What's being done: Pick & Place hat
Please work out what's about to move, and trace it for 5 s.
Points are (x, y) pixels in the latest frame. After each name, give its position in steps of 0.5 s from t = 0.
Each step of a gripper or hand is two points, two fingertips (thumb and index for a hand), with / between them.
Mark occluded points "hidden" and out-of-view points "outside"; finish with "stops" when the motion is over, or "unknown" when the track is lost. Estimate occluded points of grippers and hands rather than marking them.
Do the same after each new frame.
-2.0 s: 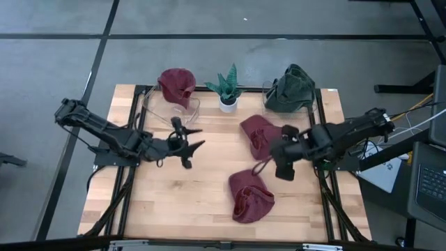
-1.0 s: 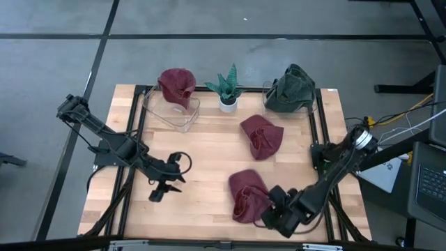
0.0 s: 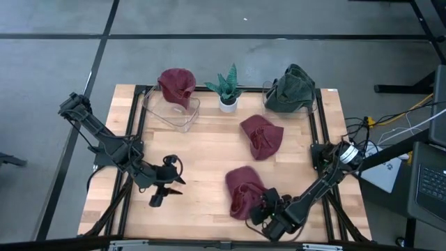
maroon cap: (247, 193) (246, 192) (246, 192) (246, 191) (247, 195) (244, 194) (234, 184) (221, 178) (218, 181) (216, 183) (215, 180)
robot's left gripper: (186, 184)/(183, 193) (186, 183)/(184, 192) (186, 183)/(184, 192) (187, 183)/(184, 193) (190, 182)/(187, 191) (197, 172)/(195, 182) (202, 163)/(201, 174) (208, 168)/(207, 178) (210, 163)/(210, 173) (211, 163)/(211, 173) (210, 168)/(210, 168)
robot's right gripper: (258, 207)/(266, 204) (257, 205)/(265, 202) (260, 203)/(267, 201) (265, 197)/(265, 197) (264, 194)/(264, 194) (251, 187)/(252, 186) (240, 176)/(240, 175) (222, 167)/(223, 167) (222, 171)/(222, 171) (221, 173)/(221, 173) (219, 174)/(219, 173)

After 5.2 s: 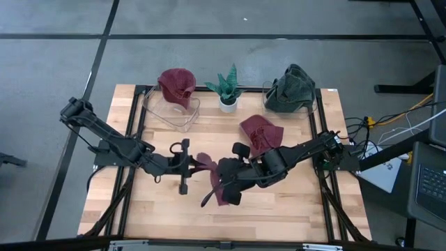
maroon cap: (215, 177) (206, 169) (203, 157) (200, 147) (197, 144) (196, 141) (197, 140) (197, 139) (199, 149) stops
robot's left gripper: (209, 168)/(209, 168) (202, 154)/(202, 154) (195, 140)/(195, 140) (191, 134)/(191, 134) (190, 131)/(190, 132) (190, 132)/(190, 132) (190, 132)/(190, 132) (190, 131)/(190, 131) (191, 139)/(192, 141) (187, 138)/(190, 148) (190, 138)/(193, 150)
robot's right gripper: (221, 175)/(222, 170) (235, 164)/(240, 154) (221, 159)/(226, 150) (214, 164)/(218, 155) (207, 166)/(210, 156) (209, 164)/(213, 154) (209, 162)/(213, 153) (209, 153)/(210, 152) (211, 148)/(211, 148) stops

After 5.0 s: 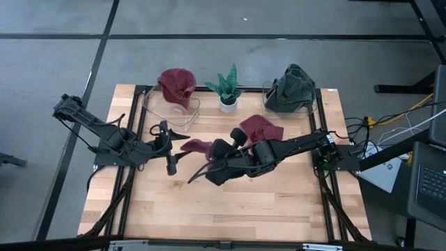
maroon cap: (201, 150) (199, 152) (198, 154) (196, 150) (184, 128) (180, 112) (180, 99) (183, 99) (176, 101) (177, 100) (173, 93)
robot's left gripper: (190, 138)/(193, 150) (196, 138)/(199, 150) (199, 141)/(201, 149) (198, 144)/(198, 144) (179, 116)/(179, 116) (163, 93)/(163, 93) (168, 86)/(168, 86) (174, 87)/(175, 87) (169, 88)/(169, 88) (169, 85)/(169, 85) (170, 77)/(170, 78)
robot's right gripper: (213, 150)/(213, 150) (211, 153)/(211, 153) (210, 154)/(210, 154) (209, 162)/(210, 158) (215, 163)/(218, 155) (238, 141)/(240, 134) (251, 101)/(254, 94) (254, 99)/(256, 92) (254, 96)/(256, 90) (254, 89)/(257, 82) (254, 89)/(257, 83)

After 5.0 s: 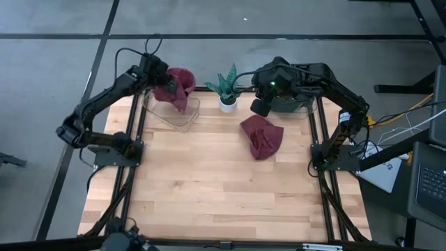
human hand: outside outside outside outside outside (445, 191)/(440, 181) (440, 220)/(429, 204) outside outside outside outside
robot's left gripper: (170, 77)/(170, 78) (174, 74)/(176, 75) (174, 73)/(179, 76) (167, 68)/(174, 73) (164, 62)/(171, 68) (158, 55)/(165, 61) (164, 60)/(172, 66) (175, 78)/(181, 84) (182, 87)/(187, 94) (184, 91)/(188, 99) (184, 93)/(187, 102)
robot's right gripper: (254, 89)/(257, 83) (255, 89)/(258, 83) (257, 90)/(260, 84) (258, 91)/(261, 85) (257, 94)/(260, 89) (256, 98)/(259, 92) (261, 119)/(264, 114) (269, 142)/(272, 139) (271, 152)/(276, 151) stops

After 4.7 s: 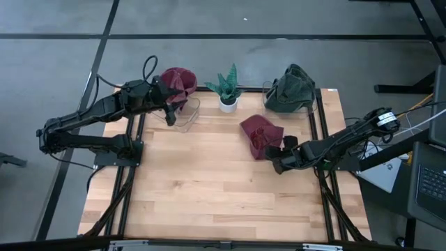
maroon cap: (263, 136) (263, 136) (263, 136) (263, 136) (262, 135) (261, 134) (259, 136) (258, 138) (256, 146) (255, 150) (251, 153)
robot's left gripper: (184, 92)/(187, 100) (184, 93)/(187, 102) (184, 93)/(187, 102) (184, 93)/(187, 102) (184, 93)/(187, 102) (184, 93)/(187, 102) (184, 93)/(187, 102) (185, 94)/(188, 103) (186, 90)/(189, 100) (200, 94)/(201, 104) (220, 110)/(218, 120)
robot's right gripper: (273, 153)/(277, 154) (268, 152)/(272, 152) (269, 154)/(274, 154) (271, 152)/(276, 153) (271, 152)/(276, 153) (273, 152)/(273, 152) (264, 149)/(265, 149) (263, 145)/(264, 144) (264, 149)/(265, 148) (266, 153)/(267, 152) (259, 151)/(259, 150)

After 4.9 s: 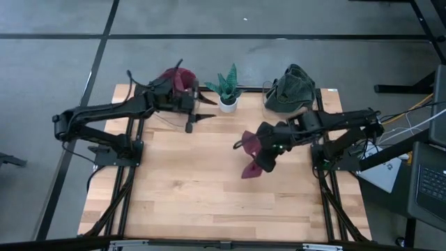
maroon cap: (253, 154) (245, 148) (237, 142) (229, 135) (229, 139) (228, 142) (227, 142) (226, 142) (218, 134) (208, 125) (189, 119)
robot's left gripper: (217, 105)/(216, 115) (229, 118)/(226, 128) (231, 124)/(228, 133) (232, 119)/(229, 129) (231, 120)/(229, 129) (230, 123)/(227, 132) (230, 126)/(227, 134) (228, 128)/(228, 129) (227, 126)/(227, 126) (211, 115)/(211, 115) (188, 102)/(188, 102)
robot's right gripper: (261, 153)/(262, 152) (252, 152)/(252, 151) (244, 144)/(244, 143) (237, 134)/(238, 133) (237, 141)/(238, 140) (236, 140)/(236, 138) (233, 137)/(233, 136) (233, 138)/(234, 136) (237, 141)/(240, 132) (243, 139)/(247, 130) (244, 138)/(248, 129)

